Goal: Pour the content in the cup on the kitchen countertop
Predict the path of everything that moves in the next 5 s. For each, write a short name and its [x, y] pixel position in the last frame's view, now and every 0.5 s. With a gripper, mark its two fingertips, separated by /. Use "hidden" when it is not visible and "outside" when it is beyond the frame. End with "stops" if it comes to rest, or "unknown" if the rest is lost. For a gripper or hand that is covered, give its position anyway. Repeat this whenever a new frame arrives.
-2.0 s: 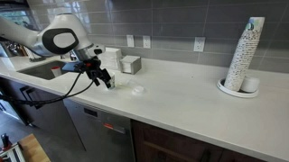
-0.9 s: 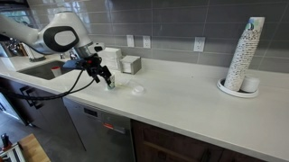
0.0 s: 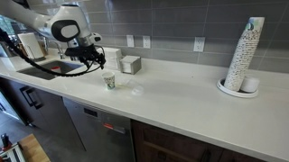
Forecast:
patterned paper cup: [109, 81] [109, 81] [109, 81] [109, 81] [109, 81] [110, 80] [111, 68] [112, 62] [112, 63] hidden [116, 60]
gripper: [103, 69]/[90, 68] [102, 69]/[89, 69] [105, 73]/[93, 73] [109, 74]/[97, 74] [108, 78]/[102, 78] [105, 77]/[105, 77] [106, 66]/[106, 66] [109, 58]/[109, 58] [111, 62]/[111, 61] [113, 61]/[113, 60] [117, 58]/[117, 57]

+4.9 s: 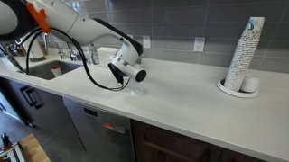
patterned paper cup: [116, 60] [115, 58] [115, 58] [110, 59] [106, 58] [103, 56] [106, 59] [120, 65] [138, 69] [145, 73] [147, 75]
gripper: [117, 58]/[117, 58] [115, 56]/[115, 55] [114, 56]/[114, 56] [112, 55]/[112, 55] [103, 47]/[103, 47] [99, 50]/[99, 49] [100, 56]/[100, 56] [114, 62]/[114, 62] [134, 65]/[133, 66] [141, 71]/[140, 72] [143, 70]/[143, 70]

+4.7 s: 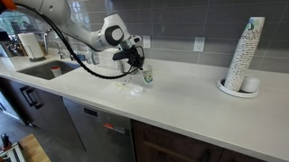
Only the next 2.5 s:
gripper: [142, 71]/[142, 71] [143, 70]/[142, 70] [144, 73]/[143, 73] [144, 74]/[140, 73] [140, 68]/[130, 67] [128, 63]/[118, 61]

